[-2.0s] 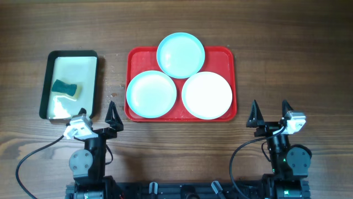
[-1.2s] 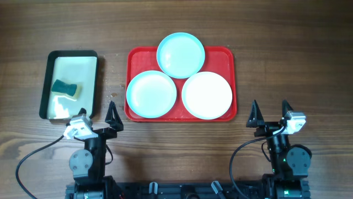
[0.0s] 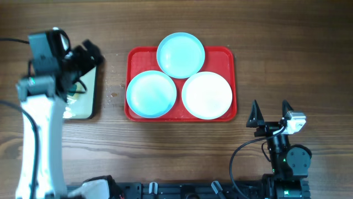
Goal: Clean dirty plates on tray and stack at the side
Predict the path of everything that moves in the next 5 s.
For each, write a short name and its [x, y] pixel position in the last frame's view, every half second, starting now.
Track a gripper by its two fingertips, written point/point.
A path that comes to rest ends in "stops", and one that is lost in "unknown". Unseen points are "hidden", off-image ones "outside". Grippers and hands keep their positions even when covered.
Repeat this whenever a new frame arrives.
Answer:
green and yellow sponge: [66, 89] [66, 89] [68, 88] [69, 86] [74, 87] [71, 86] [74, 87] [72, 86] [56, 66] [47, 54] [30, 31]
robot's left gripper: [74, 67]/[98, 50] [52, 91]/[64, 68] [62, 88]/[64, 84] [75, 89]/[75, 89] [77, 89]/[78, 86] [65, 90]/[68, 84] [76, 92]/[80, 83] [74, 87]/[74, 87] [52, 64]/[52, 64] [42, 50]/[42, 49] [31, 36]/[32, 36]

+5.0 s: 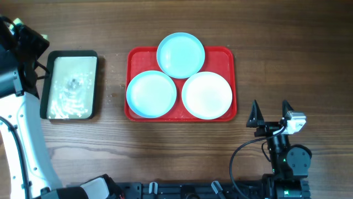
green and yellow sponge: [30, 31] [35, 34] [46, 46] [158, 103] [154, 101] [151, 101] [151, 101] [151, 101] [151, 101] [151, 101] [141, 93]
robot's left gripper: [31, 36]/[32, 36] [36, 38]/[36, 38] [51, 49]/[52, 49] [158, 97]/[158, 97] [152, 95]/[152, 94] [150, 95]/[150, 94] [150, 95]/[150, 95] [150, 95]/[150, 95] [149, 95]/[151, 94] [146, 96]/[156, 93] [131, 94]/[131, 94]
robot's right gripper: [255, 101]/[283, 100] [255, 101]/[283, 100] [255, 101]/[283, 100] [255, 101]/[283, 100] [262, 97]/[283, 94] [249, 51]/[276, 50] [179, 70]/[197, 71] [175, 75]/[180, 75] [171, 86]/[173, 86] stops

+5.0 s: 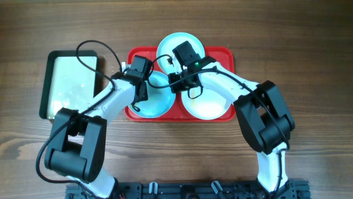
green and yellow sponge: [141, 93] [159, 89] hidden [142, 88] hidden [112, 75] [107, 77] [103, 79] [100, 80] stops
light blue plate: [151, 94] [151, 95] [148, 96] [150, 95] [153, 92] [162, 81] [168, 67] [175, 53] [193, 47] [226, 52] [259, 56]
robot's left gripper: [131, 94]/[131, 94] [158, 87]/[158, 87] [128, 90]/[128, 90] [147, 93]/[147, 93] [127, 94]/[127, 94] [112, 78]/[112, 78] [101, 81]/[101, 81] stops
robot's right gripper: [172, 87]/[172, 87] [172, 87]/[172, 87] [171, 88]/[171, 88] [171, 88]/[171, 88] [174, 89]/[174, 89] [181, 66]/[181, 66] [150, 44]/[150, 44] [158, 62]/[158, 61] [247, 38]/[247, 38] [275, 55]/[290, 66] [202, 49]/[223, 54]

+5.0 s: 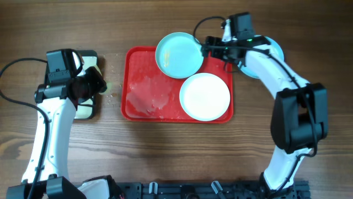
green and yellow sponge: [100, 80] [104, 78] [114, 74] [134, 76] [138, 79] [145, 82] [143, 84] [151, 81] [141, 81] [92, 75] [78, 77]
pale teal plate: [179, 55] [175, 60] [164, 71] [158, 78] [156, 79] [153, 80] [150, 80] [150, 81] [149, 81] [160, 68] [144, 67]
robot's left gripper: [100, 81]/[100, 81] [100, 81]/[100, 81] [106, 76]/[106, 76] [140, 81]/[140, 81] [140, 80]/[140, 80] [144, 79]/[144, 79] [149, 80]/[149, 80] [141, 79]/[141, 79] [132, 77]/[132, 77] [86, 59]/[86, 59] [73, 74]/[73, 74]
robot's right gripper: [202, 49]/[223, 54] [196, 54]/[206, 55] [189, 61]/[189, 61] [172, 76]/[178, 75] [175, 70]/[177, 69] [173, 72]/[173, 72] [171, 77]/[171, 77] [173, 77]/[173, 77] [173, 77]/[173, 77] [182, 65]/[183, 65] [138, 50]/[139, 50]

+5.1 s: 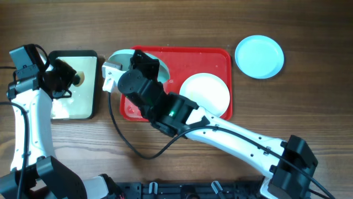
green and yellow sponge: [77, 78] [77, 78] [77, 78] [77, 78] [77, 78] [78, 78] [108, 83] [159, 92] [162, 92] [163, 88] [153, 87]
pale teal plate: [139, 67] [163, 55] [201, 52] [250, 55] [259, 56] stops
white plate: [205, 97] [205, 97] [205, 97] [205, 97] [205, 97] [201, 97] [185, 94] [161, 88] stops
robot's left gripper: [72, 74]/[72, 74] [72, 74]/[72, 74] [72, 74]/[72, 74] [72, 74]/[72, 74] [72, 74]/[72, 74] [72, 74]/[72, 74] [107, 65]/[107, 65] [161, 87]/[161, 87] [147, 89]/[147, 89] [162, 76]/[163, 75] [138, 84]/[138, 84]
robot's right gripper: [138, 50]/[138, 50] [162, 35]/[162, 34] [274, 40]/[274, 40] [265, 55]/[282, 65] [211, 82]/[227, 76] [218, 90]/[223, 87] [199, 83]/[199, 83] [183, 82]/[183, 82] [181, 85]/[181, 85] stops

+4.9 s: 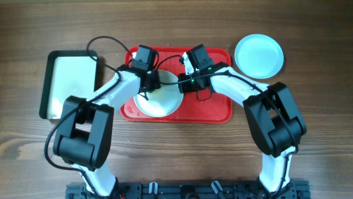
green and yellow sponge: [153, 87] hidden [79, 83] [76, 84] stops
white plate: [158, 93] [163, 78] [166, 54] [167, 47] [172, 47] [185, 57] [185, 54] [196, 47] [267, 44] [259, 56] [259, 56]
robot's left gripper: [148, 83]/[149, 83] [73, 65]/[73, 65] [77, 79]/[77, 79] [66, 87]/[79, 69] [50, 72]/[66, 50] [62, 72]/[77, 51] stops
robot's right gripper: [180, 86]/[180, 86] [185, 71]/[185, 71] [166, 33]/[167, 33] [170, 32]/[170, 32] [179, 36]/[179, 35] [210, 51]/[210, 51] [182, 31]/[182, 30] [206, 36]/[206, 36] [310, 53]/[310, 53] [272, 51]/[287, 62] [268, 68]/[295, 79]

